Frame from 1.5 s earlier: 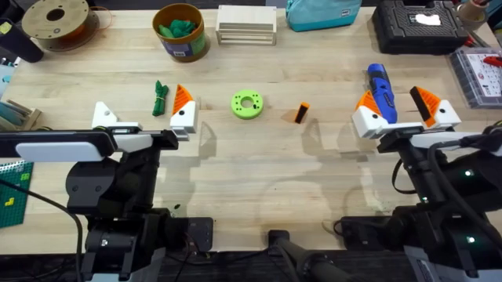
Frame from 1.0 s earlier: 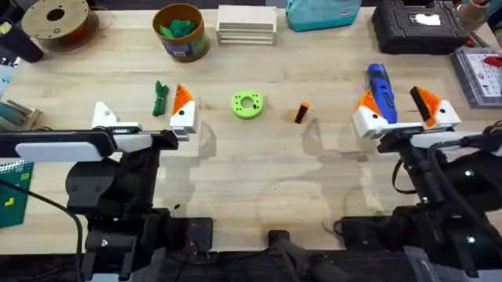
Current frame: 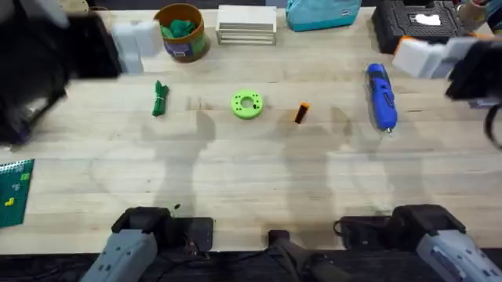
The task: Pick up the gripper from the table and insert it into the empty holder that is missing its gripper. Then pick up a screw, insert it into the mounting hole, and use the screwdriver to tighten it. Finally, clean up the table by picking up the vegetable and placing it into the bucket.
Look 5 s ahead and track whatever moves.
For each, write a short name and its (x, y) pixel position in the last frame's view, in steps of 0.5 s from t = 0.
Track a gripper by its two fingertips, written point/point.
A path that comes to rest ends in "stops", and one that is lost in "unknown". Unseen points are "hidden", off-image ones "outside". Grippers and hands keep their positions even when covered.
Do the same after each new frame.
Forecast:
left gripper: (67, 23)/(159, 21) (84, 42)/(161, 41) (102, 61)/(164, 62) (129, 91)/(179, 92) (141, 103)/(186, 105) (153, 103)/(174, 104) (138, 97)/(178, 98) (105, 58)/(174, 58) (73, 23)/(172, 25) (67, 16)/(176, 20) (115, 65)/(206, 81)
right gripper: (405, 37)/(469, 33) (402, 31)/(466, 32) (399, 26)/(463, 31) (398, 25)/(463, 31) (397, 28)/(462, 34) stops

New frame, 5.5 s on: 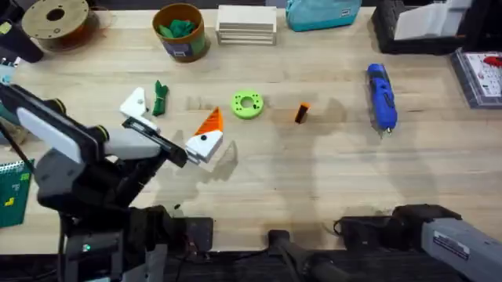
left gripper: (142, 88)/(218, 107) (146, 93)/(220, 110) (160, 96)/(228, 119) (173, 99)/(238, 130) (181, 99)/(245, 136) stops
right gripper: (397, 29)/(461, 35) (397, 29)/(461, 35) (397, 29)/(461, 35) (397, 29)/(461, 35) (397, 29)/(461, 35) (397, 29)/(461, 35) (397, 29)/(461, 35) (389, 40)/(442, 50) (364, 45)/(402, 72) (308, 76)/(347, 102) (292, 92)/(331, 114)

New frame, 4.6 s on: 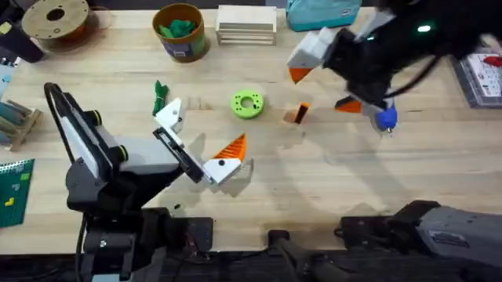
orange gripper finger with black pad: (302, 113) (302, 113) (302, 113) (302, 113) (302, 113) (308, 110) (318, 74) (311, 55) (294, 61) (277, 67) (255, 80)
right gripper: (295, 83)/(335, 108) (291, 94)/(330, 115) (288, 105)/(325, 122) (287, 99)/(322, 116) (288, 103)/(322, 119) (303, 107)/(315, 112) (315, 74)/(321, 77) (309, 55)/(315, 59) (293, 61)/(298, 65) (278, 67)/(281, 71) (253, 81)/(257, 85)

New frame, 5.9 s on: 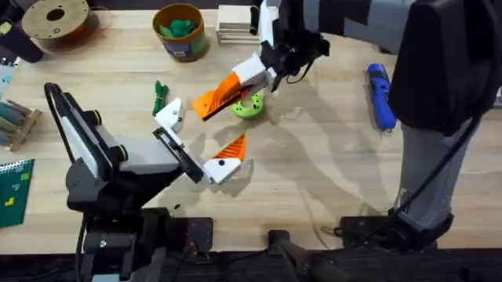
orange gripper finger with black pad: (216, 103) (208, 105) (203, 108) (200, 109) (193, 109) (187, 109) (184, 108) (182, 107) (180, 106) stops
left gripper: (180, 98)/(245, 133) (180, 98)/(245, 133) (180, 98)/(245, 133) (179, 98)/(244, 133) (177, 97)/(243, 131) (176, 97)/(242, 129) (175, 97)/(240, 128) (173, 97)/(239, 126) (170, 97)/(238, 124) (168, 96)/(236, 122) (166, 96)/(235, 121)
right gripper: (209, 107)/(215, 109) (202, 109)/(208, 111) (198, 111)/(203, 113) (195, 111)/(200, 113) (187, 111)/(193, 113) (180, 110)/(187, 112) (177, 110)/(184, 111) (175, 108)/(182, 110) (172, 107)/(179, 109) stops

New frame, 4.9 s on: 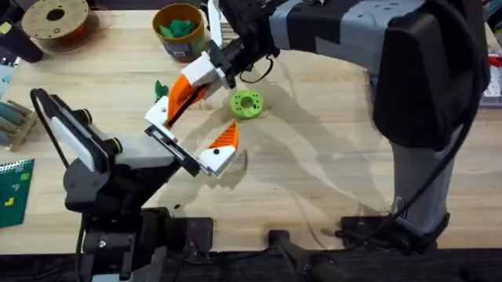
orange gripper finger with black pad: (177, 106) (177, 106) (179, 106) (183, 108) (187, 110) stops
left gripper: (166, 96)/(235, 121) (166, 96)/(235, 121) (168, 96)/(237, 122) (172, 97)/(240, 126) (206, 96)/(242, 129) stops
right gripper: (169, 105)/(177, 107) (169, 105)/(177, 107) (168, 102)/(179, 107) (171, 99)/(184, 103) (173, 94)/(191, 97) (196, 67)/(211, 81) (255, 49)/(281, 52) (282, 37)/(318, 31) (294, 46)/(331, 35) (284, 75)/(318, 55) (278, 99)/(306, 74)

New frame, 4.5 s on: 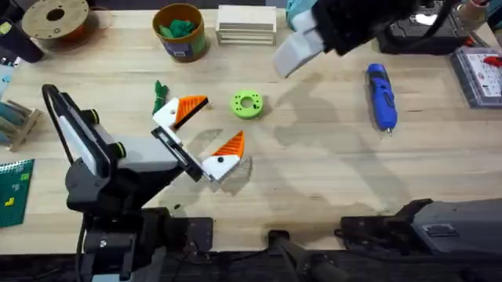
right gripper: (284, 75)/(318, 55) (278, 99)/(306, 74) (246, 106)/(273, 85) (241, 110)/(266, 90) (239, 111)/(262, 93) (239, 111)/(259, 95) (241, 111)/(258, 97) (243, 111)/(257, 99) (246, 110)/(255, 102) stops

